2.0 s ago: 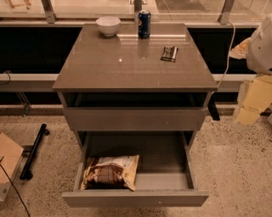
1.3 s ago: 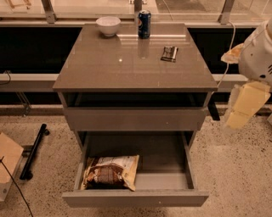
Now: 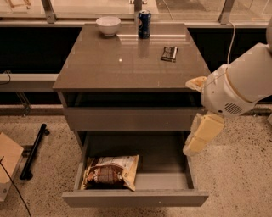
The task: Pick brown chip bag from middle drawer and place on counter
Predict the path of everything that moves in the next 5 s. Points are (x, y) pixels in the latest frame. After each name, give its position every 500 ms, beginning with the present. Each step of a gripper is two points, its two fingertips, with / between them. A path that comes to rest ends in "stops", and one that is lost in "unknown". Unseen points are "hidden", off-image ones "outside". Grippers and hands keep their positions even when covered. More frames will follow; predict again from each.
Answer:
robot gripper: (187, 154)/(186, 84) (180, 158)/(179, 90) (170, 160)/(170, 97) (165, 163)/(164, 104) (162, 164)/(162, 106) (158, 165)/(160, 109) (153, 168)/(159, 115) (148, 169)/(158, 119) (146, 170)/(157, 123) (144, 170)/(156, 126) (141, 170)/(155, 127)

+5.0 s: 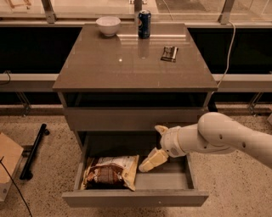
robot gripper: (141, 170)/(155, 127) (136, 173)/(151, 133) (132, 175)/(148, 139) (129, 176)/(145, 144) (127, 177)/(143, 147) (123, 178)/(139, 149) (120, 179)/(136, 151) (118, 179)/(131, 155) (116, 177)/(124, 161) (116, 173)/(121, 163) (116, 171)/(119, 163)

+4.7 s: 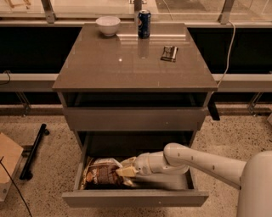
brown chip bag: (106, 173) (106, 172) (109, 171) (114, 171) (119, 170) (127, 171) (141, 176) stops
robot gripper: (116, 172)/(120, 164) (116, 170)/(119, 163) (117, 167)/(119, 161) (119, 163)/(120, 159) (121, 160)/(121, 156) (122, 156)/(122, 153) (123, 150)/(122, 147) (123, 146)/(122, 143) (123, 147)/(122, 143) (126, 158)/(130, 141) (130, 170)/(138, 138)

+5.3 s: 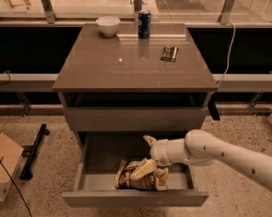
brown chip bag: (141, 176) (141, 176) (141, 176) (140, 175) (139, 175) (137, 172) (130, 164) (122, 161) (116, 159) (113, 148) (108, 133)
robot gripper: (132, 178)/(143, 137) (139, 181)/(152, 143) (144, 184)/(159, 147) (144, 180)/(155, 153) (143, 177)/(152, 159) (141, 172)/(148, 161) (137, 164)/(142, 153) (130, 160)/(135, 149) (126, 156)/(130, 143) (123, 143)/(125, 128) (119, 125)/(120, 110)

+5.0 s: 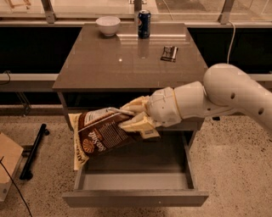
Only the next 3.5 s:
brown chip bag: (108, 133) (104, 111) (105, 88) (108, 70) (113, 58) (119, 55) stops
robot gripper: (119, 125)/(120, 110) (115, 102)/(115, 85) (116, 79)/(118, 62) (118, 62)/(120, 47) (120, 51)/(123, 38) (125, 45)/(128, 36) (128, 44)/(130, 36) (127, 43)/(130, 36)

